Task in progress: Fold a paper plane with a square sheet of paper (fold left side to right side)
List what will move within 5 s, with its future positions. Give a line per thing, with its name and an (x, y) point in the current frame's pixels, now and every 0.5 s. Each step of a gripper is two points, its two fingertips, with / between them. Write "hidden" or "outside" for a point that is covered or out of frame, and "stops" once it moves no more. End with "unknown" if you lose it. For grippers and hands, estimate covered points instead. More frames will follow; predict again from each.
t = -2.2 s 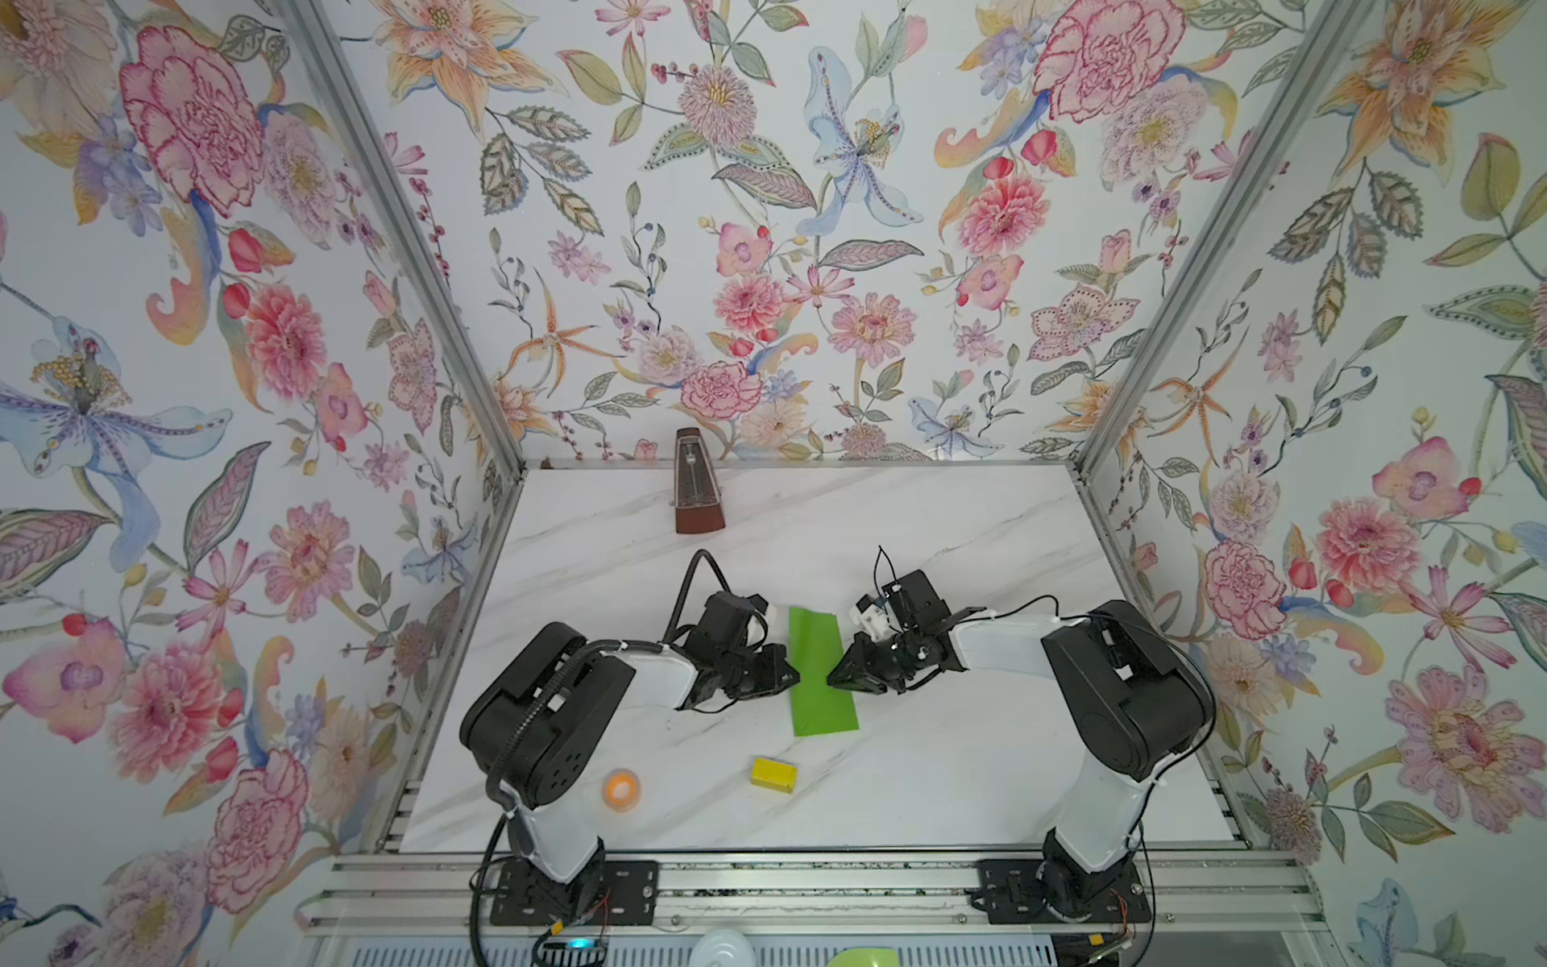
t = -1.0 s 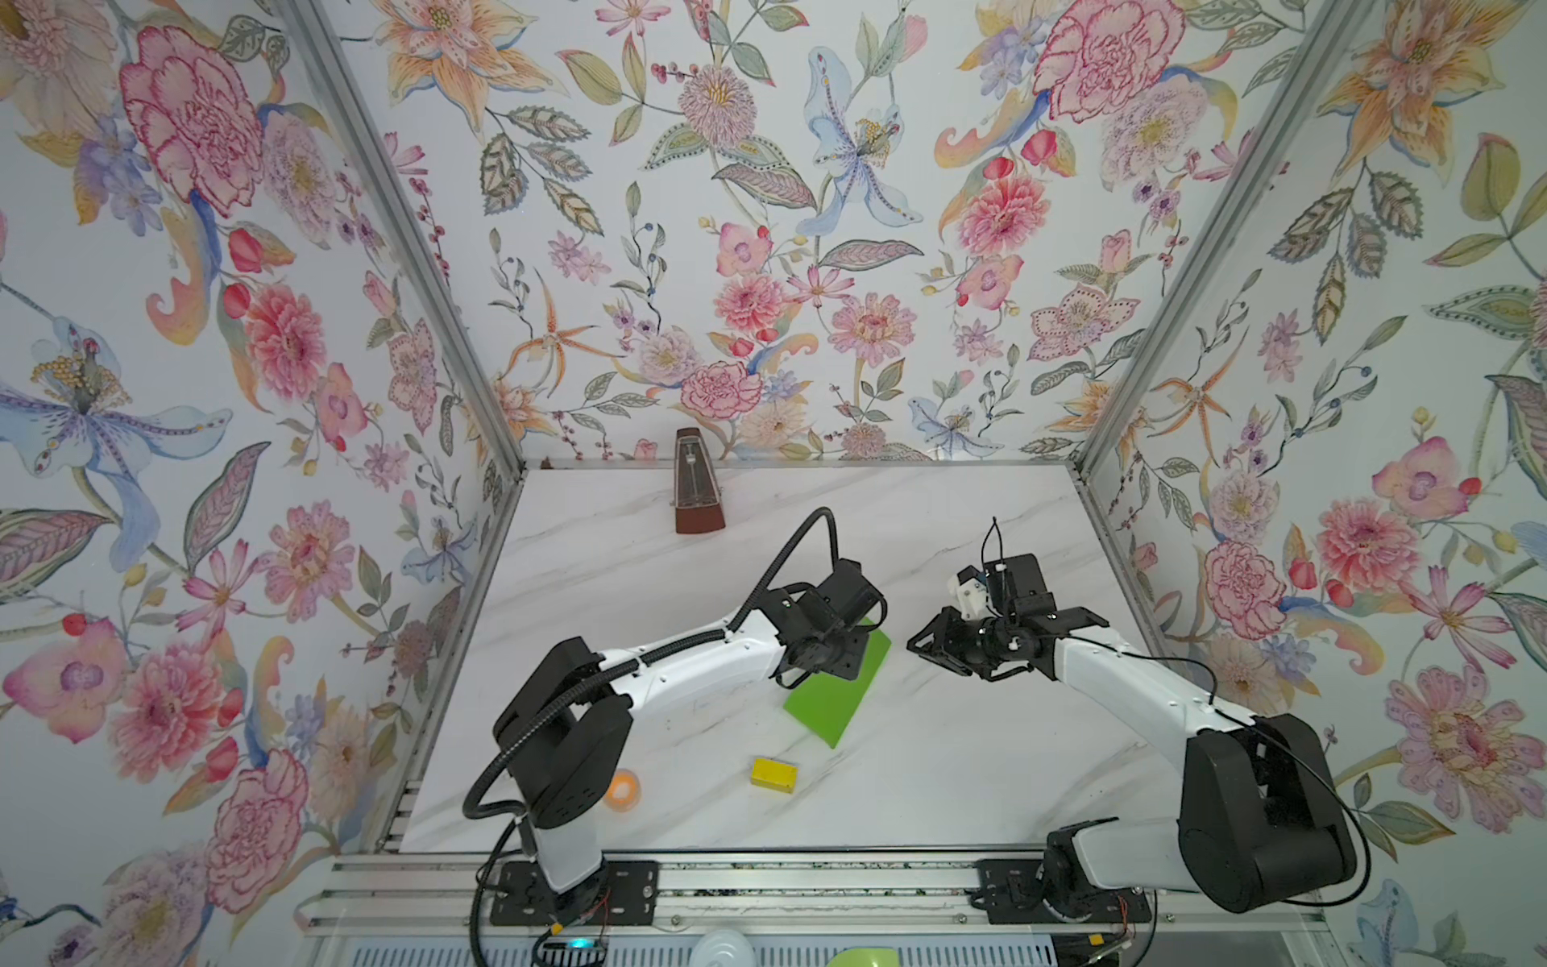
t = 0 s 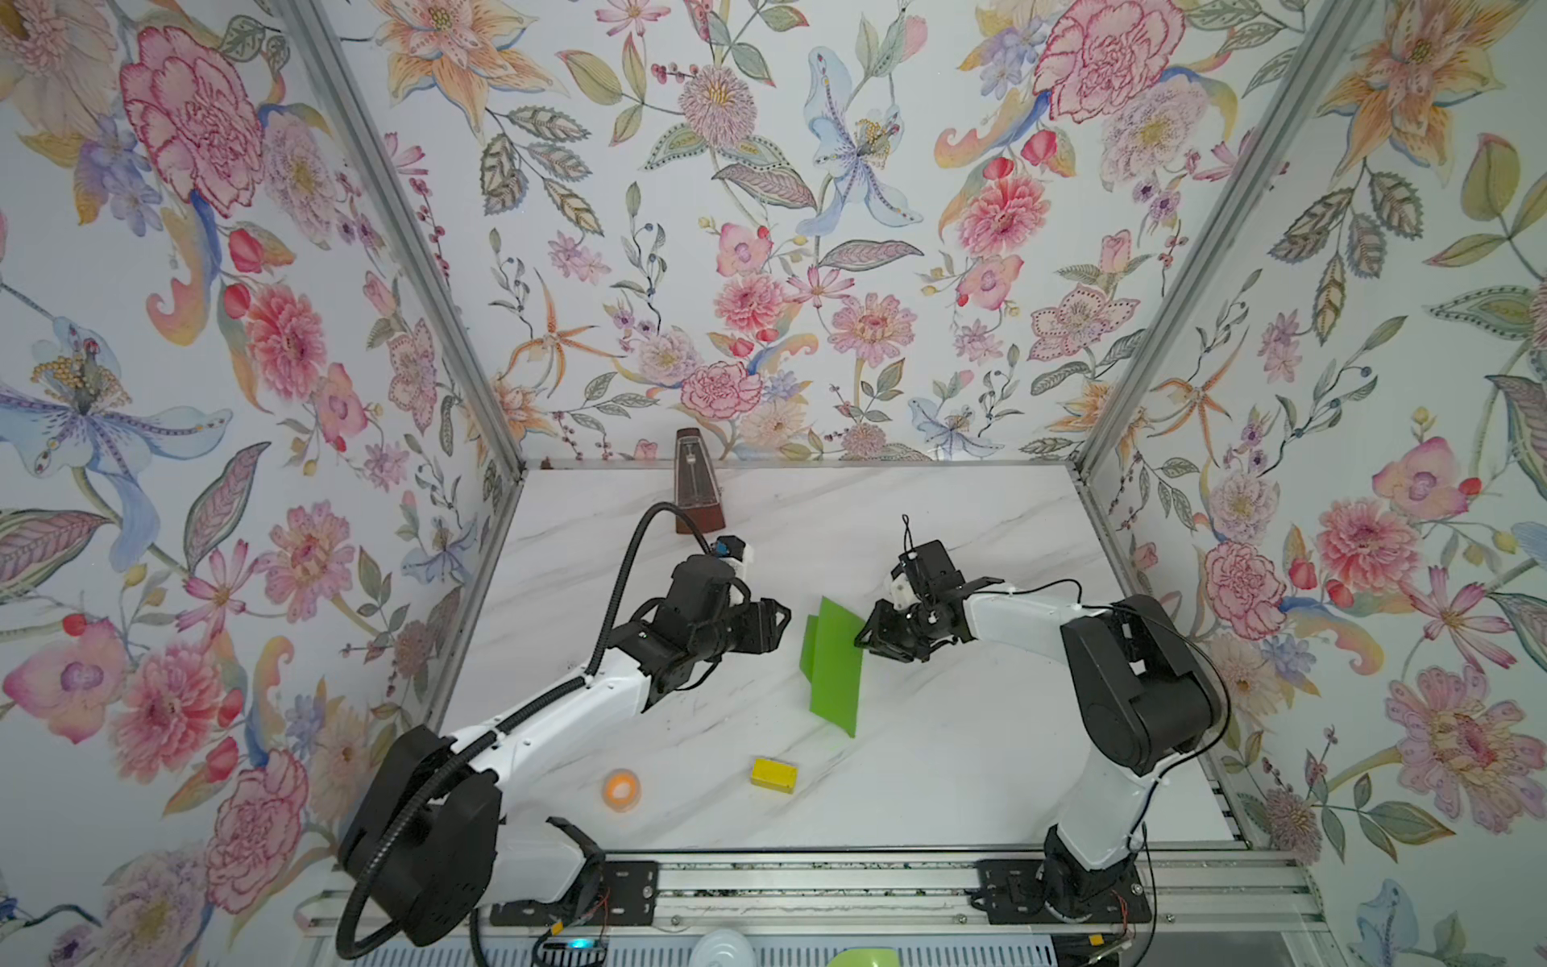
robot's left gripper: (758, 614)/(790, 615) (761, 610)/(789, 607) (806, 646)/(825, 643) (804, 645)/(820, 642) (804, 642)/(820, 638) (801, 645)/(817, 642) (777, 624)/(794, 623) (802, 637)/(807, 637) (819, 638)/(822, 638) (817, 652)/(819, 652) (818, 652)/(818, 652)
robot's right gripper: (855, 642)/(868, 648) (834, 609)/(848, 613) (859, 659)/(878, 653) (833, 720)/(850, 693) (830, 711)/(836, 700) (830, 703)/(830, 703) (818, 735)/(818, 735) (810, 733)/(810, 733) (815, 732)/(815, 732) (824, 714)/(824, 714) (837, 700)/(837, 700)

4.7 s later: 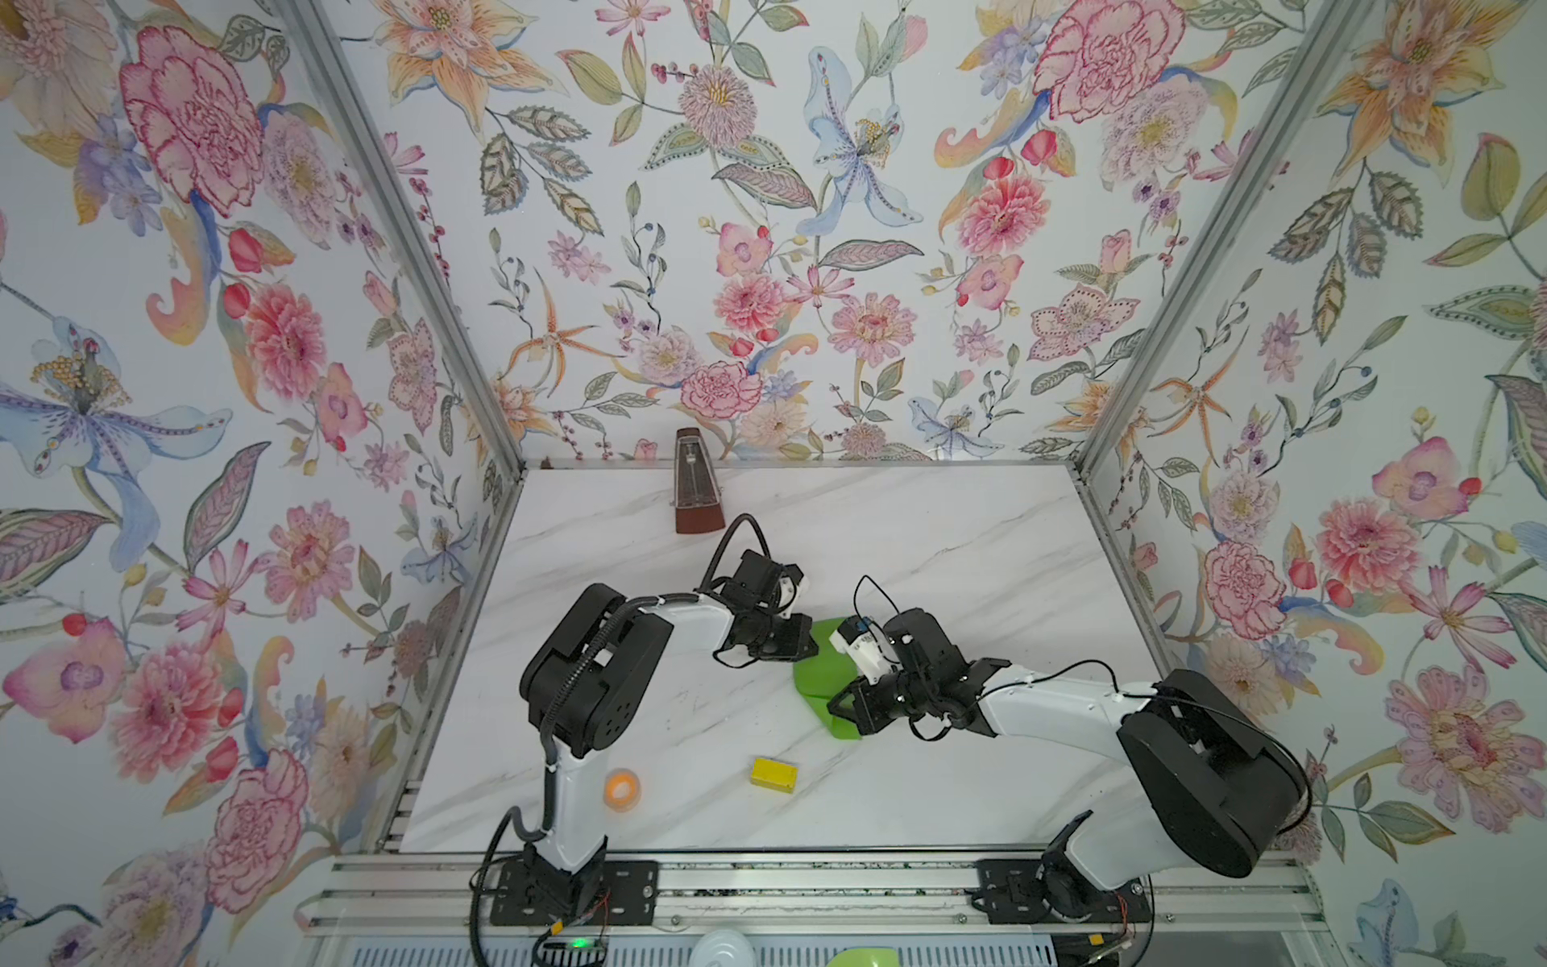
robot's left gripper: (817, 652)/(818, 652) (818, 651)/(818, 651) (819, 651)/(819, 651) (819, 651)/(819, 651) (819, 651)/(819, 651) (819, 651)/(819, 651) (819, 649)/(819, 649) (819, 612)/(826, 613) (816, 661)/(835, 665) (810, 672)/(831, 674) (813, 676)/(833, 677)
robot's right gripper: (829, 708)/(829, 708) (841, 697)/(841, 697) (847, 689)/(847, 689) (849, 684)/(849, 684) (854, 684)/(854, 684) (856, 683)/(856, 683) (857, 687)/(857, 687) (855, 685)/(855, 685) stops

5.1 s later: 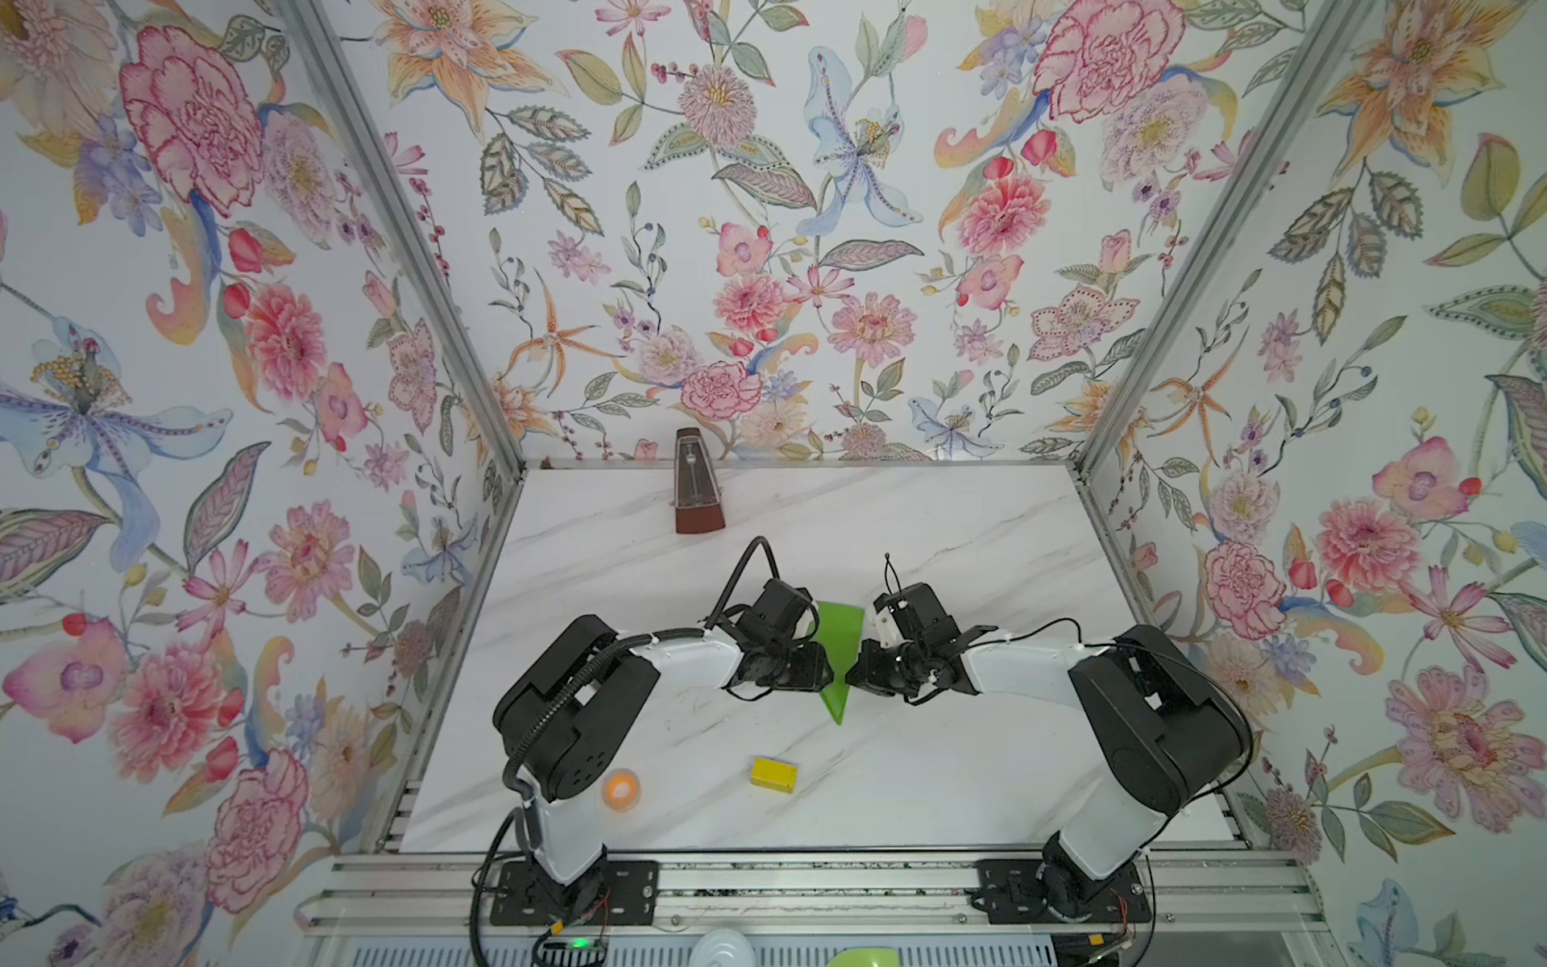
robot's left gripper: (813, 677)/(832, 678) (813, 676)/(829, 676) (813, 676)/(829, 676) (813, 676)/(828, 676) (818, 665)/(822, 665) (825, 665)/(825, 665) (823, 667)/(823, 667) (811, 669)/(811, 669) (807, 668)/(807, 668) (820, 647)/(820, 647) (817, 664)/(817, 664)

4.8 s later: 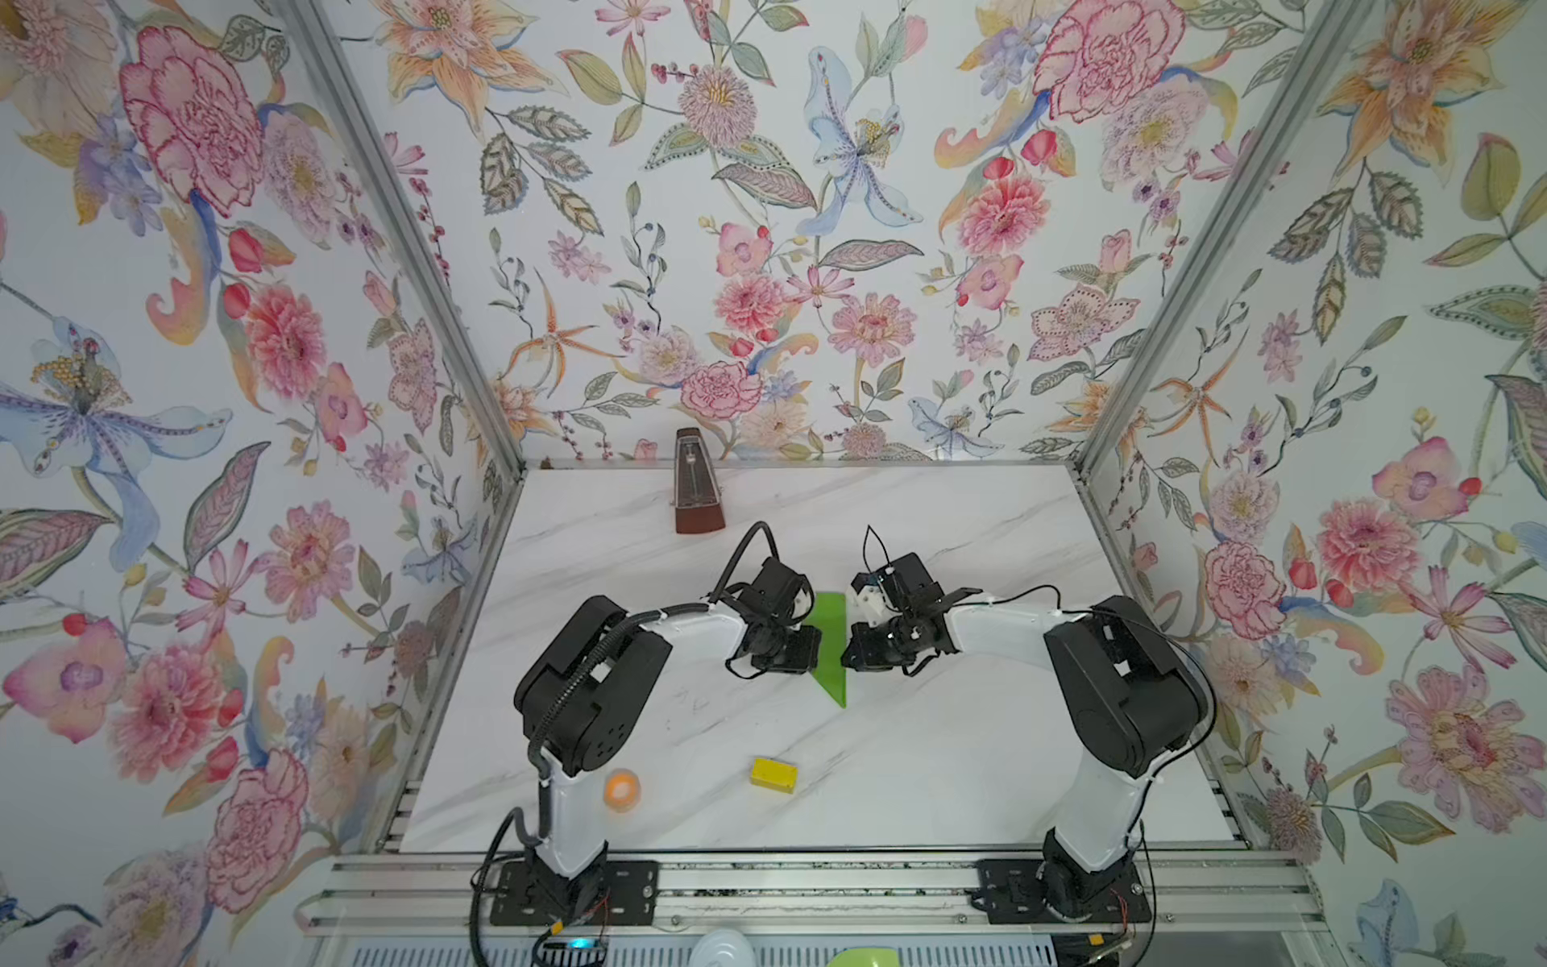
robot's right gripper: (843, 662)/(843, 662) (849, 646)/(861, 648) (830, 666)/(830, 666) (822, 685)/(822, 685) (822, 681)/(822, 681) (832, 689)/(832, 689) (860, 707)/(860, 707) (873, 718)/(873, 718) (856, 692)/(856, 692) stops

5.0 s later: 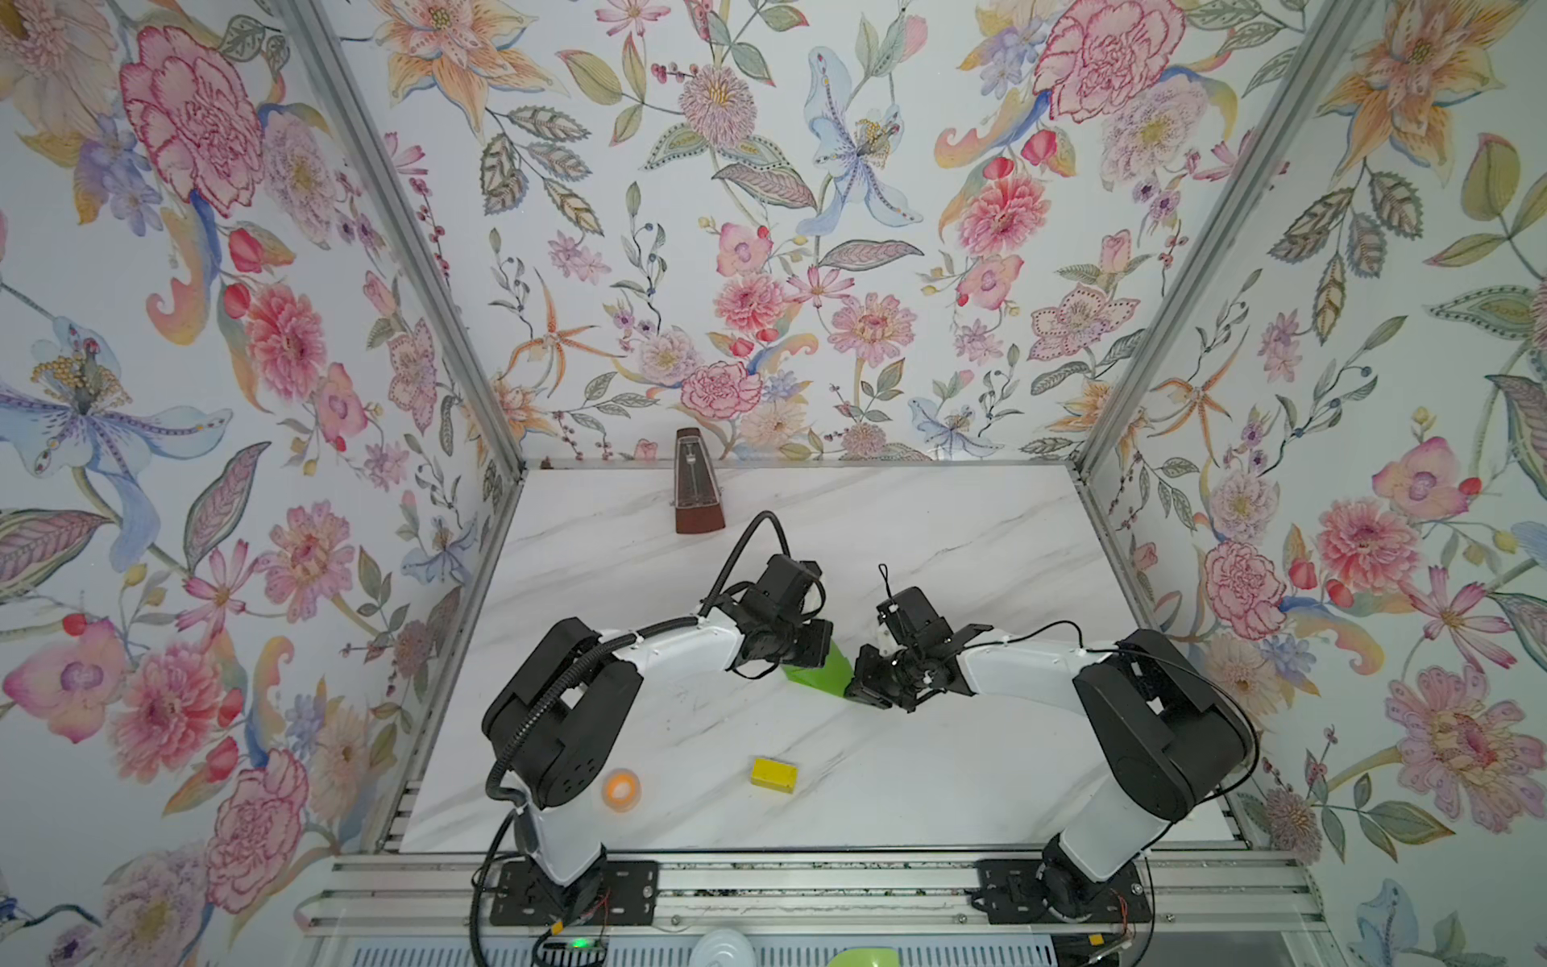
robot's left gripper: (828, 651)/(829, 651) (826, 682)/(826, 682) (797, 677)/(797, 677) (786, 672)/(786, 672) (795, 654)/(795, 654) (797, 645)/(805, 648) (794, 633)/(806, 636) (780, 638)/(799, 642) (784, 641)/(808, 644) (809, 647)/(833, 651) (822, 653)/(826, 654)

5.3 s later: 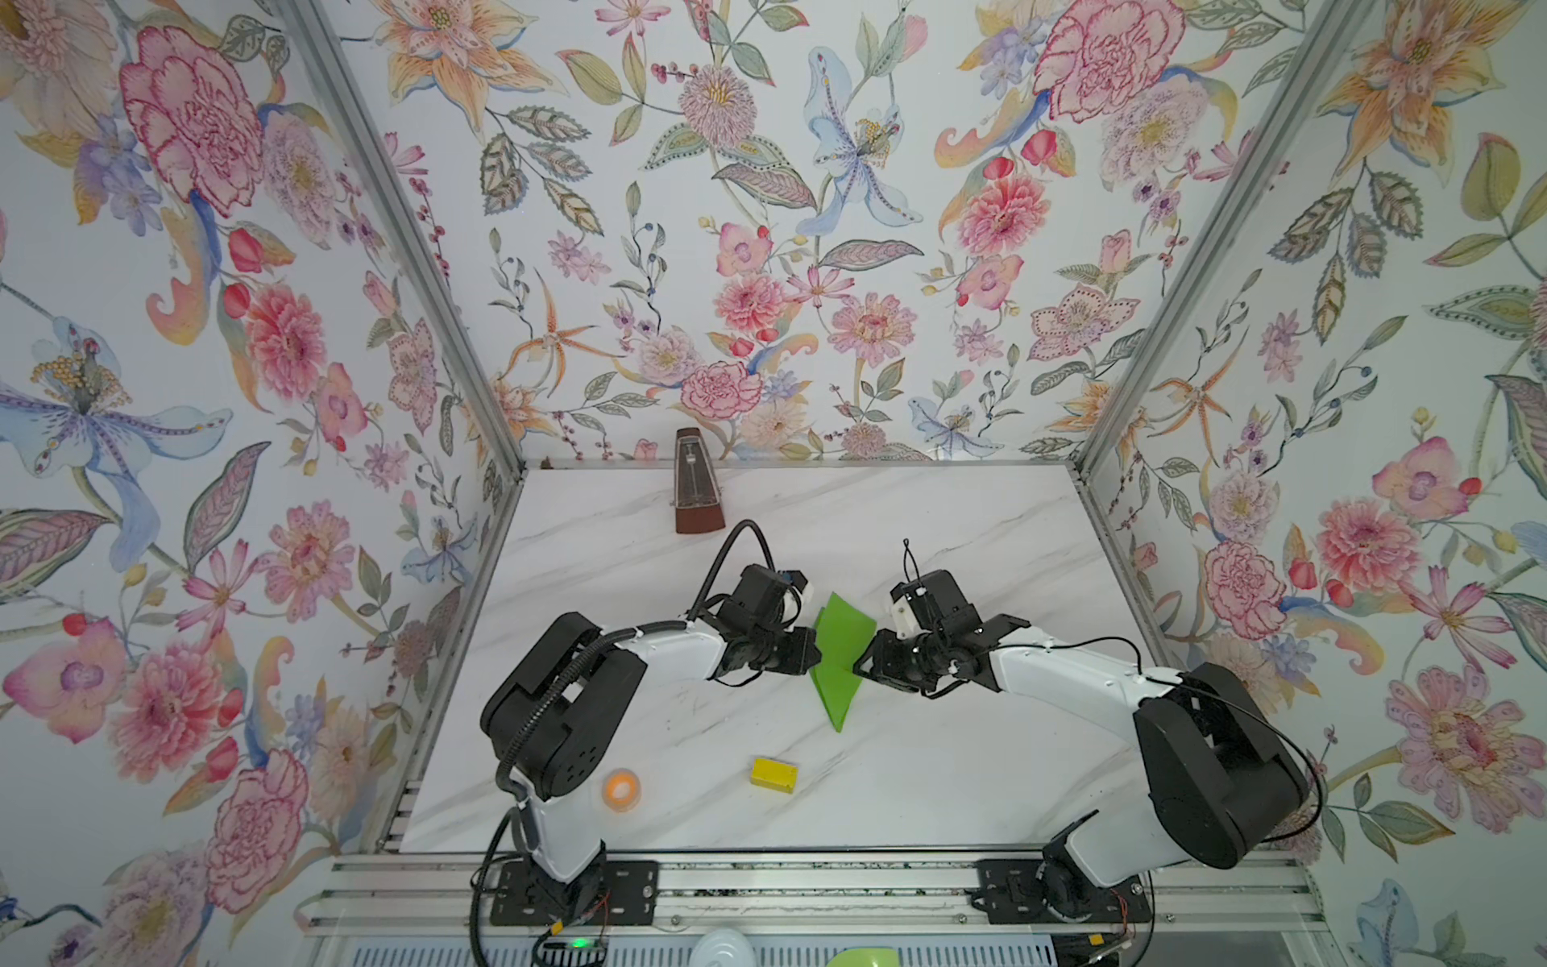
robot's right gripper: (854, 669)/(868, 674) (845, 679)/(861, 691) (833, 688)/(845, 700) (831, 700)/(837, 707) (833, 703)/(837, 707) (835, 708)/(836, 708) (834, 711)/(834, 711) (830, 710)/(830, 710) (827, 711)/(827, 711) (826, 712)/(826, 712) (840, 712)/(846, 715)

